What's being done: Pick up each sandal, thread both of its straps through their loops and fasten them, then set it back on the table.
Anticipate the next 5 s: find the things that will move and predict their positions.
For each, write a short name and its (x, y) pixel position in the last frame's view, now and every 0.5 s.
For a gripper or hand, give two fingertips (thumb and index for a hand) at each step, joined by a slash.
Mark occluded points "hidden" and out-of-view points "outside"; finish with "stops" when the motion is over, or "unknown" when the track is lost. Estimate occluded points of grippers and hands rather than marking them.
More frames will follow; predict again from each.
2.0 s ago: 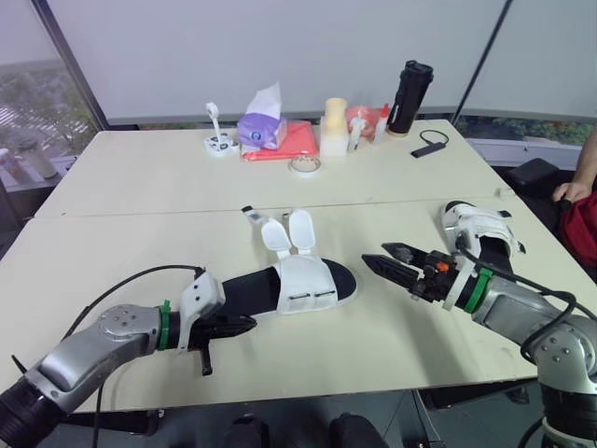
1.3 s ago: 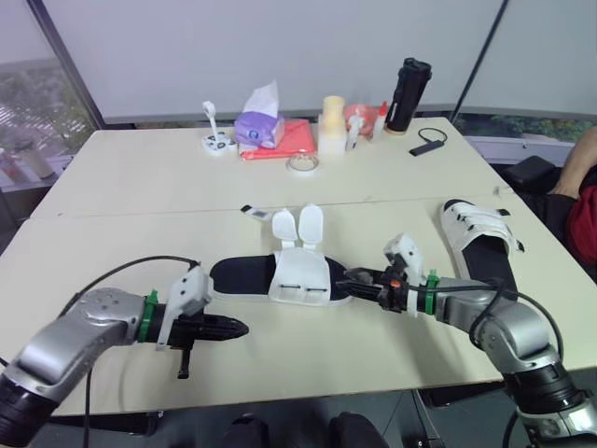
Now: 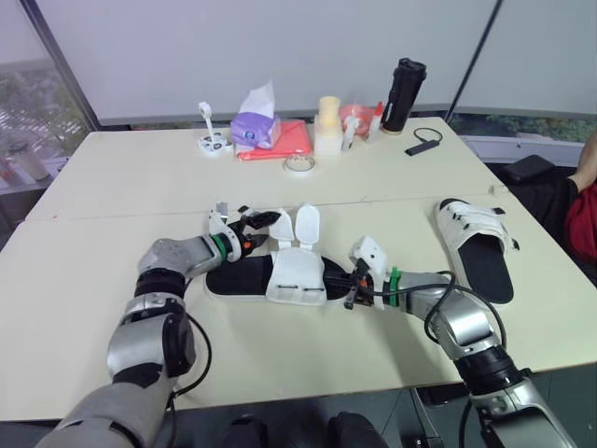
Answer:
black smartphone: hidden hidden hidden (582, 200) (577, 186) (578, 177) (578, 172) stops
left gripper: (281, 215)/(269, 236) (267, 203)/(264, 208) (279, 205)/(277, 212) (292, 208)/(289, 217) (279, 227)/(271, 250) (234, 207)/(242, 237) (252, 242)/(262, 264) (273, 272)/(279, 294) (285, 280)/(294, 306) (288, 288)/(294, 305) (290, 278)/(291, 281)
human hand: (576, 191)/(568, 185) outside outside (594, 190)/(590, 206) (592, 186)/(593, 207) (593, 179)/(593, 202) (580, 176)/(591, 200) (573, 176)/(589, 201) stops

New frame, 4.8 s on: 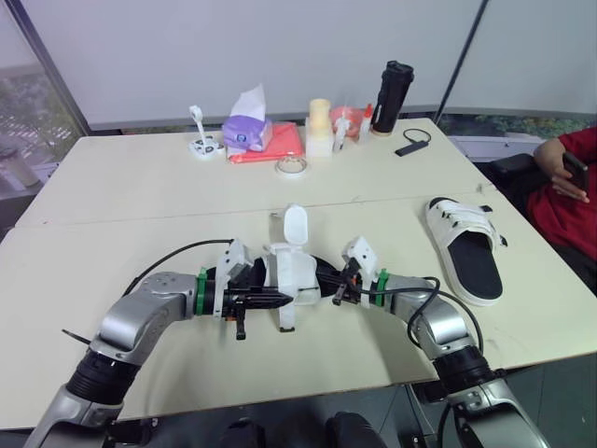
black smartphone: (576, 171) (575, 169) (577, 165) (573, 169) (570, 166) (568, 163) (568, 161) (563, 154) stops
left gripper: (292, 297)/(294, 300) (286, 250)/(287, 252) (278, 241)/(279, 243) (279, 245)/(280, 247) (277, 244)/(278, 246) (276, 245)/(277, 247) (275, 253)/(276, 255) (268, 255)/(268, 257) (266, 261)/(266, 263) (277, 263)/(277, 265) (281, 266)/(281, 268)
human hand: (571, 175)/(588, 201) (570, 174)/(587, 200) (572, 171)/(586, 196) (569, 174)/(584, 200) (566, 170)/(582, 197) (564, 168)/(580, 194) (564, 165)/(579, 192) (560, 160)/(575, 187) stops

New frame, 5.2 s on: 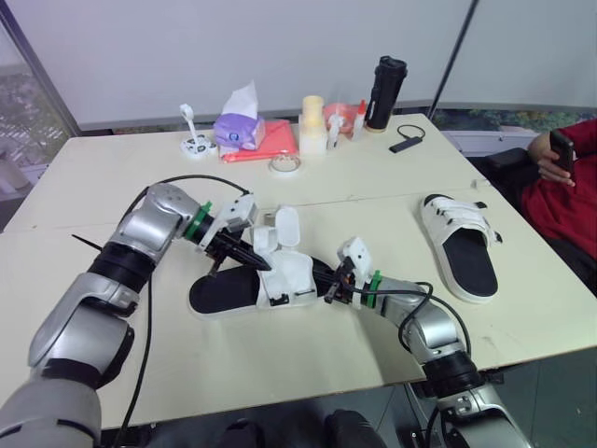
left gripper: (271, 267)/(271, 270) (284, 261)/(282, 278) (286, 260)/(288, 285) (285, 264)/(292, 283) (289, 270)/(291, 275) (288, 271)/(289, 274) (286, 272)/(287, 275) (284, 273)/(285, 275) (287, 278)/(289, 280) (285, 289)/(286, 292) (282, 288)/(283, 290)

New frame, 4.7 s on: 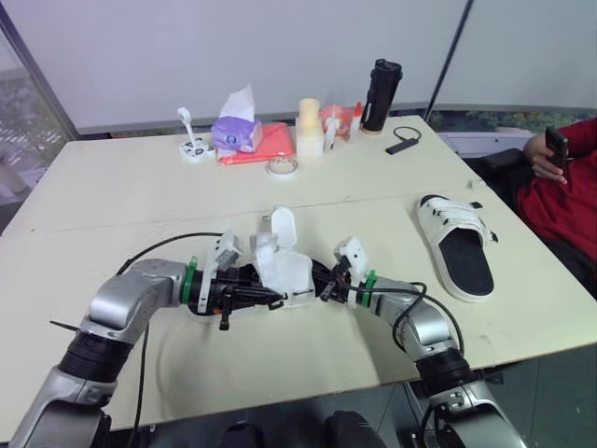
left gripper: (283, 295)/(284, 298) (282, 283)/(283, 285) (282, 270)/(283, 272) (281, 277)/(281, 279) (279, 289)/(280, 291) (282, 297)/(283, 300) (283, 282)/(285, 285) (285, 268)/(286, 271) (273, 268)/(277, 278) (262, 285)/(267, 299) (258, 312)/(263, 327)

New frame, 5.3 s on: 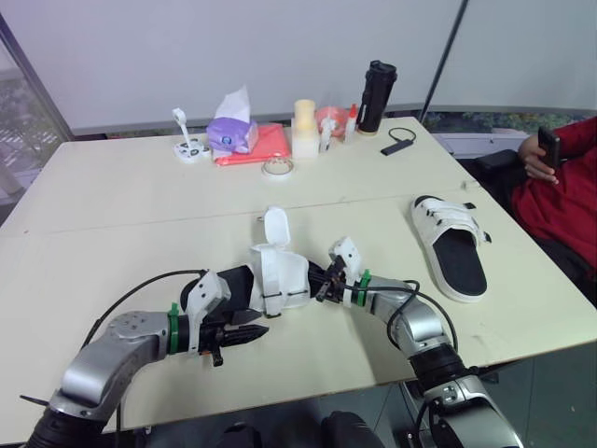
left gripper: (262, 314)/(270, 329) (270, 313)/(274, 321) (276, 311)/(278, 314) (278, 311)/(280, 314) (281, 296)/(283, 298) (284, 243)/(286, 246) (282, 238)/(289, 247) (290, 234)/(300, 252) (300, 230)/(308, 253) (305, 236)/(309, 253) (308, 228)/(311, 236)

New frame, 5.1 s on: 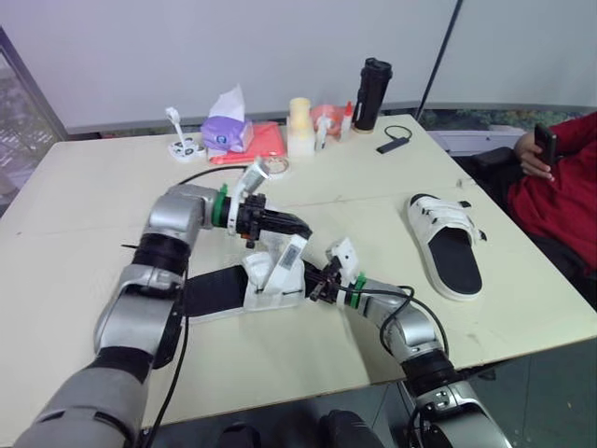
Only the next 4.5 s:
left gripper: (309, 227)/(312, 232) (283, 219)/(286, 224) (258, 211)/(260, 215) (252, 232)/(254, 236) (244, 239)/(257, 245) (249, 223)/(260, 236) (266, 205)/(262, 227) (276, 189)/(265, 213) (274, 191)/(270, 199) (290, 215)/(289, 219)

